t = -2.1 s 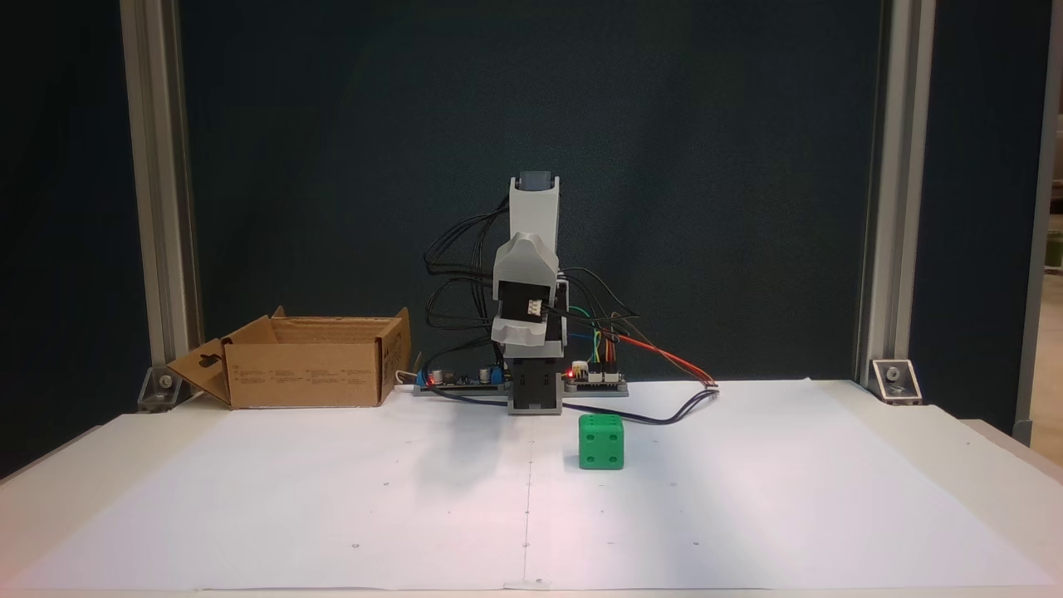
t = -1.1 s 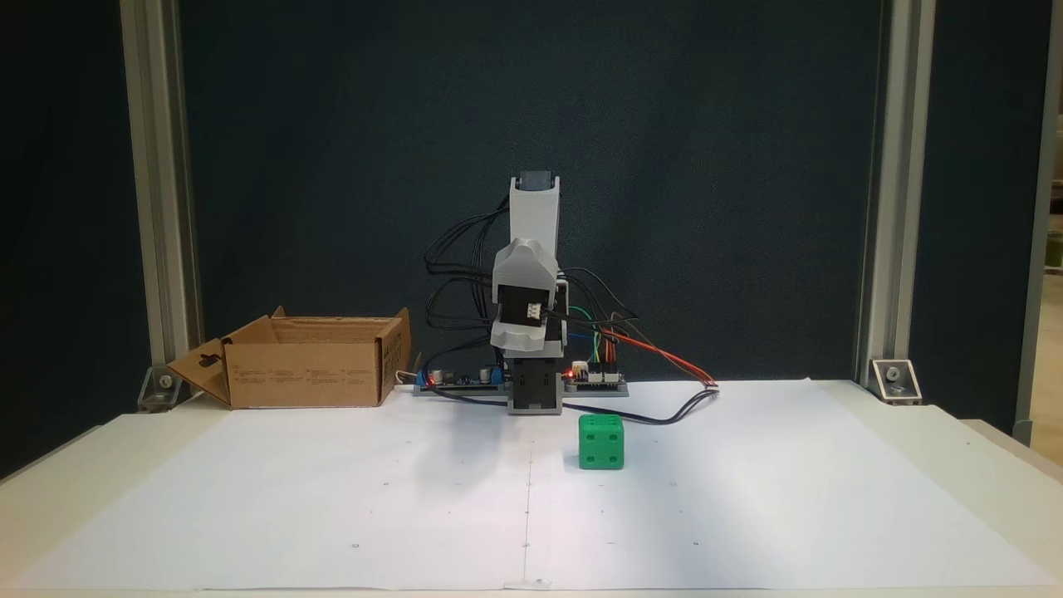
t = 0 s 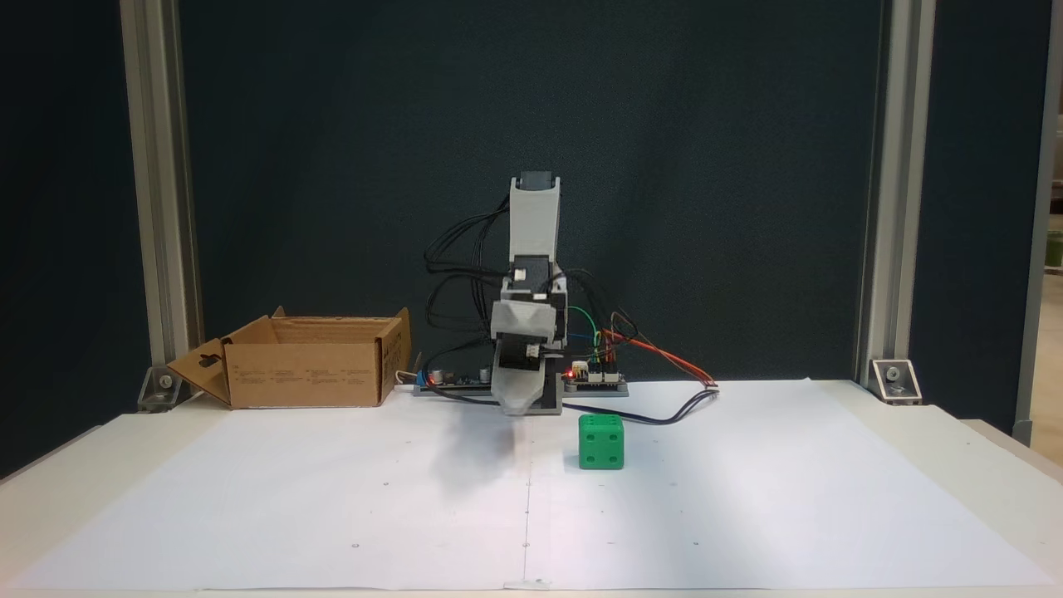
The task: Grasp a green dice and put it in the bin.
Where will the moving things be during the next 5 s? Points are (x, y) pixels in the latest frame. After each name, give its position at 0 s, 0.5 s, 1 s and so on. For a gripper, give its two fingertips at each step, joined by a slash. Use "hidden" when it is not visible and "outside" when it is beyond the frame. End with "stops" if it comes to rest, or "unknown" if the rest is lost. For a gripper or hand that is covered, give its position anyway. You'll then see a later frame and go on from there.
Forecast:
grey robot gripper: (520, 334)/(515, 412) (529, 282)/(527, 358) (586, 287)/(575, 320) (606, 327)/(596, 334) (603, 358)/(596, 359) (602, 382)/(597, 377) (600, 405)/(597, 393) (598, 429)/(598, 409) (598, 450)/(601, 429) stops

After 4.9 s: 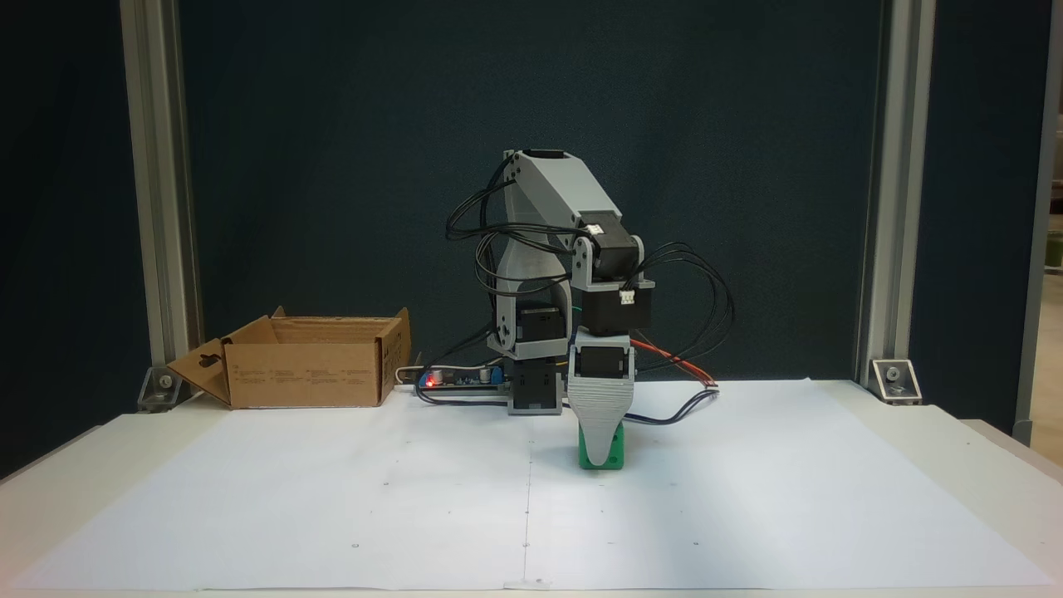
green dice: (601, 442) (579, 404) (447, 288) (363, 265) (323, 323) hidden hidden hidden hidden hidden hidden
grey robot gripper: (598, 463)/(601, 442) (570, 427)/(578, 407) (420, 289)/(463, 307) (334, 265)/(385, 281) (297, 323)/(348, 329) (276, 325)/(347, 338) (258, 204)/(322, 261) (416, 273)/(453, 340) (494, 298)/(514, 354) (490, 259)/(501, 297) (486, 219)/(488, 239)

